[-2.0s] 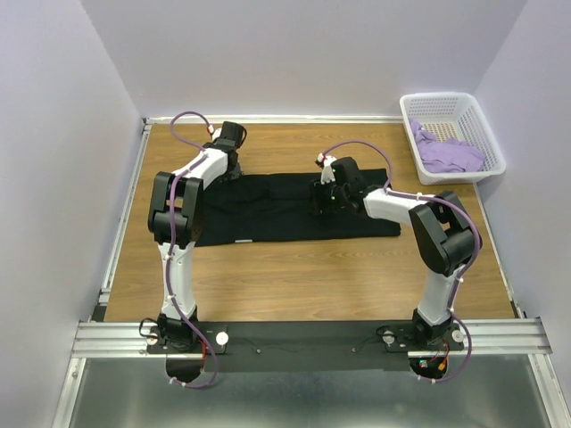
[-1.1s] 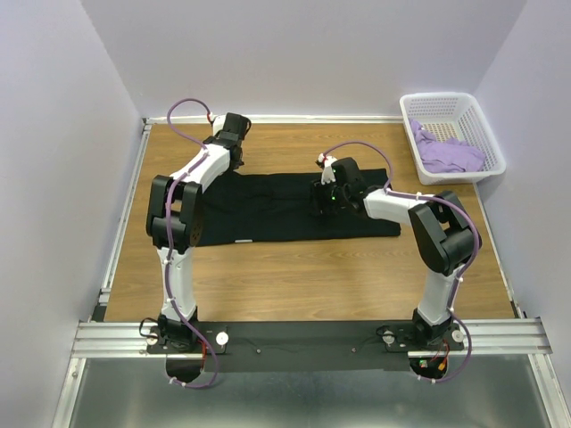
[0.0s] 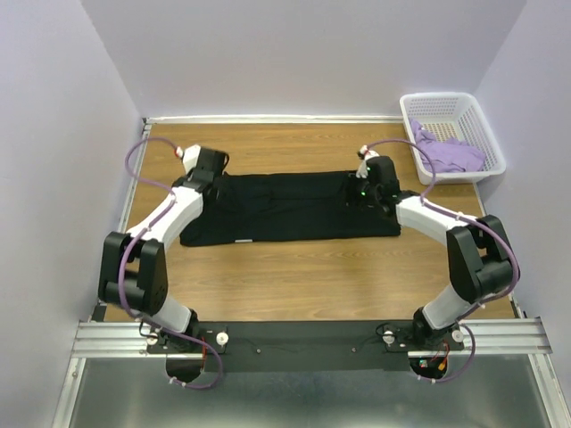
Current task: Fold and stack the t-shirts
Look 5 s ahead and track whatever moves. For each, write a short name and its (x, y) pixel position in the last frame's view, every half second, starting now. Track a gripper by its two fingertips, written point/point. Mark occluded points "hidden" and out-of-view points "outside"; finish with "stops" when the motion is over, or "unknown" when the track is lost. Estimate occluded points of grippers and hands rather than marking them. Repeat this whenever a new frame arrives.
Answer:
robot's left gripper: (202, 203)/(219, 195) (189, 241)/(200, 230) (182, 225)/(198, 210) (202, 213)/(220, 199) (216, 219)/(234, 210) (232, 173)/(252, 168) (226, 151)/(250, 143) (247, 187)/(271, 181) (256, 175)/(279, 171) (273, 158)/(295, 157) (246, 128)/(273, 122)
robot's right gripper: (333, 198)/(346, 199) (373, 223)/(385, 229) (379, 223)/(392, 229) (355, 225)/(370, 226) (352, 239)/(367, 239) (300, 303)/(316, 292) (317, 262)/(340, 252) (331, 269)/(355, 259) (319, 283)/(341, 274) (290, 289)/(311, 279) (299, 260)/(321, 253)

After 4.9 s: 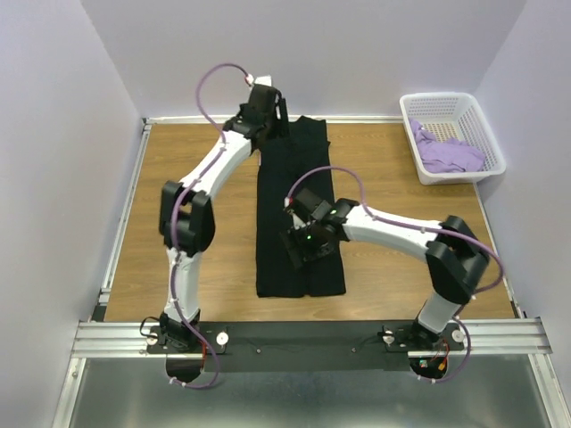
black t-shirt: (297, 210) (297, 210) (297, 210) (297, 210) (297, 210) (297, 210) (297, 210) (295, 210) (292, 195) (290, 182) (289, 179)
robot's left gripper: (258, 131)/(283, 127) (230, 223)/(255, 220) (246, 276)/(271, 275) (246, 282)/(269, 281) (245, 286)/(267, 286) (247, 289)/(263, 289) (250, 293)/(266, 293) (260, 296)/(260, 296) (257, 240)/(257, 240) (252, 200)/(252, 200) (250, 193)/(250, 193)
robot's right gripper: (291, 269)/(314, 260) (319, 260)/(331, 258) (331, 276)/(348, 275) (337, 288)/(354, 287) (343, 291)/(345, 291) (344, 291)/(344, 291) (344, 291)/(344, 291) (343, 288)/(343, 288) (333, 231)/(333, 231) (333, 202)/(333, 202) (331, 197)/(331, 197)

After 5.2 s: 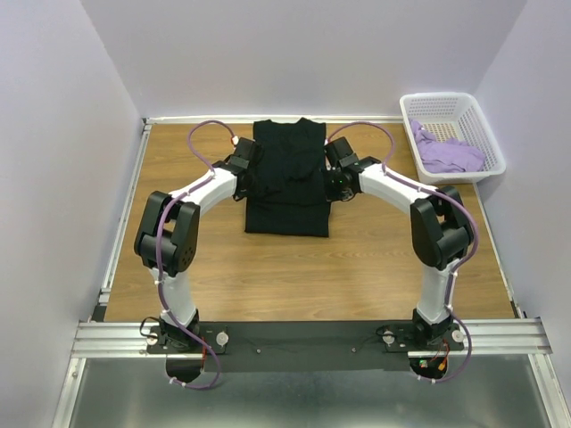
black t-shirt: (288, 178) (288, 178) (288, 178) (288, 178) (288, 180) (288, 184) (288, 184) (288, 184) (288, 185) (286, 193) (287, 195)
robot's left gripper: (250, 193)/(250, 193) (233, 189)/(250, 186) (260, 217)/(261, 217) (262, 224)/(262, 224) (264, 233)/(264, 233) (267, 215)/(267, 215) (252, 185)/(253, 185) (248, 181)/(249, 180) (260, 212)/(260, 212) (257, 226)/(258, 225) (265, 248)/(265, 248)
robot's right gripper: (330, 199)/(330, 199) (320, 199)/(338, 194) (301, 207)/(320, 192) (303, 194)/(320, 178) (315, 160)/(337, 150) (305, 192)/(324, 188) (305, 200)/(324, 196) (307, 190)/(319, 189) (314, 198)/(317, 200) (322, 207)/(324, 208) (322, 239)/(325, 241)

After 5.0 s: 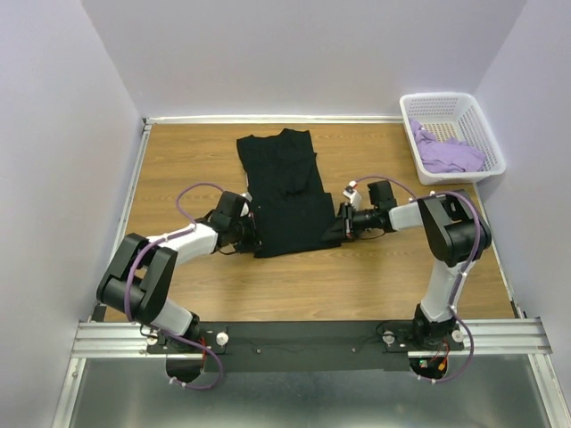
robot's left gripper: (265, 248)/(265, 248) (256, 252)/(257, 251) (243, 240)/(251, 237) (245, 187)/(248, 186) (252, 174)/(253, 173) (246, 175)/(248, 174) (226, 182)/(243, 176) (236, 245)/(255, 241) (240, 256)/(258, 253) stops
robot's right gripper: (322, 239)/(325, 241) (327, 236)/(330, 238) (289, 249)/(292, 250) (289, 244)/(292, 245) (290, 247)/(293, 249) (291, 247)/(295, 248) (307, 227)/(328, 226) (328, 240)/(347, 240) (326, 247)/(342, 247) (326, 249)/(335, 249) (328, 249)/(328, 249)

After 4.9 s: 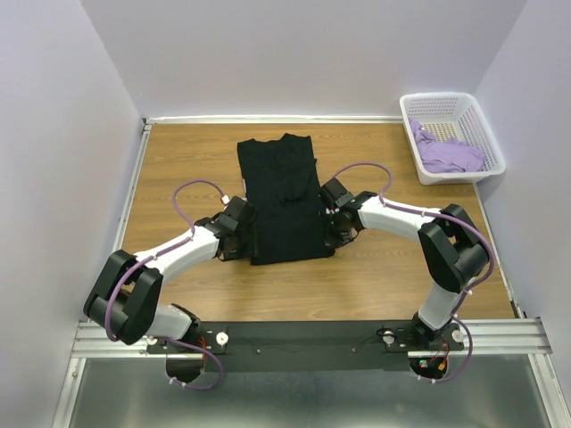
black t-shirt: (285, 202) (285, 202) (285, 201) (289, 210) (289, 219) (285, 205) (278, 187) (276, 186) (272, 186) (263, 190) (263, 190)
robot's left gripper: (240, 257)/(258, 254) (245, 255)/(260, 252) (260, 253)/(263, 253) (269, 276)/(269, 276) (274, 295)/(274, 295) (246, 219)/(246, 219) (245, 178)/(245, 178) (244, 184)/(244, 184) (240, 185)/(240, 185) (229, 182)/(231, 180) (211, 190)/(226, 180)
robot's right gripper: (328, 249)/(328, 249) (328, 249)/(328, 249) (328, 249)/(328, 249) (340, 272)/(340, 272) (354, 276)/(354, 276) (322, 198)/(322, 198) (316, 177)/(316, 177) (311, 172)/(311, 172) (305, 171)/(311, 171) (303, 164)/(321, 162) (290, 185)/(306, 183)

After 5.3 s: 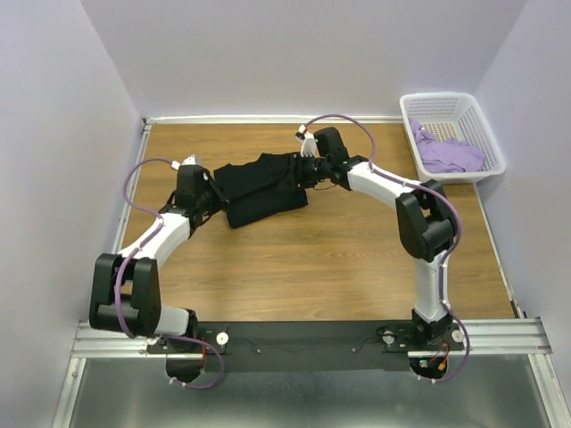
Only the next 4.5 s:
black t-shirt: (262, 190) (268, 193) (280, 212) (285, 223) (285, 223) (286, 222) (287, 219) stops
robot's left gripper: (224, 201)/(230, 197) (241, 213)/(244, 211) (250, 238)/(256, 236) (236, 224)/(254, 218) (238, 235)/(256, 228) (247, 243)/(257, 239) (250, 242)/(261, 239) (248, 234)/(260, 230) (269, 198)/(275, 195) (257, 197)/(261, 195)
robot's right gripper: (277, 188)/(287, 187) (284, 206)/(290, 206) (308, 251)/(316, 252) (308, 214)/(328, 204) (314, 218)/(332, 204) (296, 229)/(311, 207) (299, 191)/(317, 170) (305, 164)/(325, 155) (295, 177)/(304, 176) (308, 185)/(313, 188)

